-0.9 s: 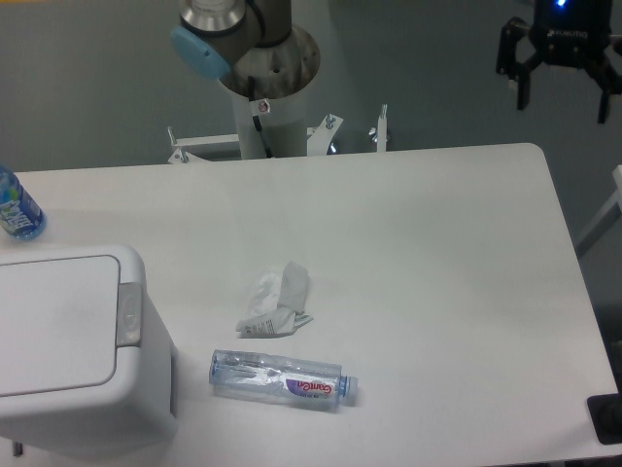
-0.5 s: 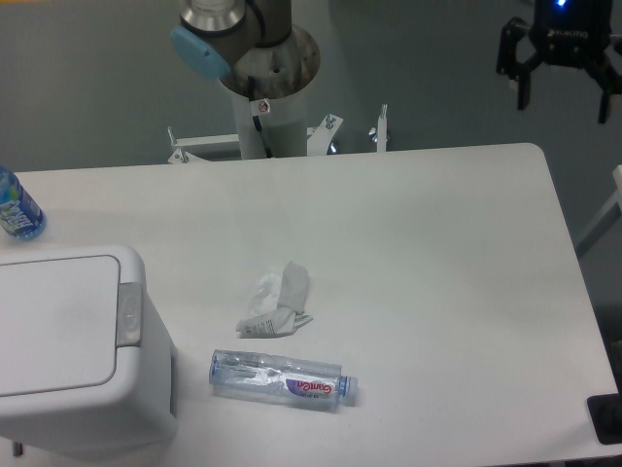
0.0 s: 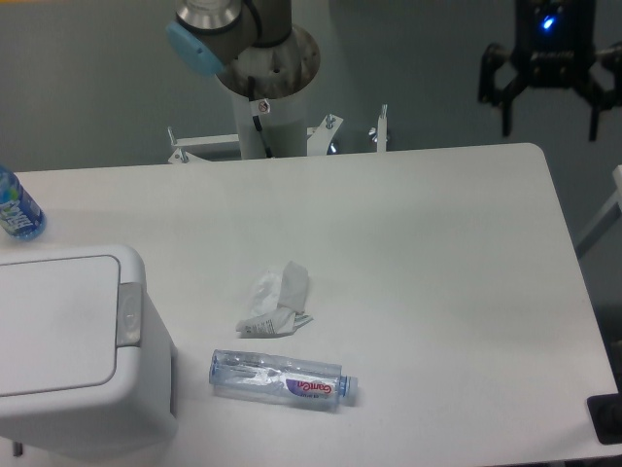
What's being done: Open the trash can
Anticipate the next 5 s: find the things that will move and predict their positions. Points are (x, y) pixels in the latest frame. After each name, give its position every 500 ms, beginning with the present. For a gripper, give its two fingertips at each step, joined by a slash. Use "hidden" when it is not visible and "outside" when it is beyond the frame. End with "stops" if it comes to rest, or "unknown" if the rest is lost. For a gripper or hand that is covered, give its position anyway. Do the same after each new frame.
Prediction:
white trash can lid: (56, 325) (56, 325) (56, 325) (56, 325) (56, 325) (56, 325) (56, 325) (42, 316) (23, 306) hidden hidden
gripper: (593, 138)/(510, 136) (525, 223)/(446, 237) (358, 287)/(283, 307) (257, 315)/(180, 324) (226, 318)/(149, 327) (218, 316)/(142, 327) (215, 316)/(140, 327) (215, 317)/(140, 328) (216, 320)/(141, 331) (225, 312)/(142, 322) (391, 259)/(307, 278)

